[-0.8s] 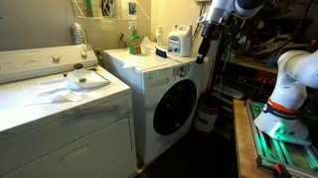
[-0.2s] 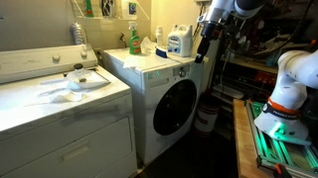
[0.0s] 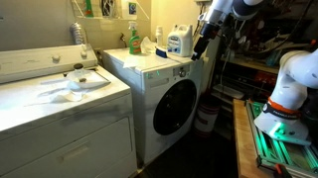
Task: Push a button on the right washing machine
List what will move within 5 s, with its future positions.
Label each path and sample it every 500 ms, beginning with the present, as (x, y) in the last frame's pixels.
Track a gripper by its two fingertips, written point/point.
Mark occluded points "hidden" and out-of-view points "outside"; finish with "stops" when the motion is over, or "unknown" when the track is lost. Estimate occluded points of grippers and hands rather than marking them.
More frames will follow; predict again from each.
gripper: (197, 59)/(193, 60) (201, 56)/(195, 59) (204, 63)/(198, 66) (203, 64)/(197, 67) (199, 68)/(194, 69) (193, 72)/(192, 73) (190, 75)/(190, 75) (189, 75)/(189, 75) (189, 75)/(189, 75) (196, 77)/(196, 77) (202, 72)/(198, 74)

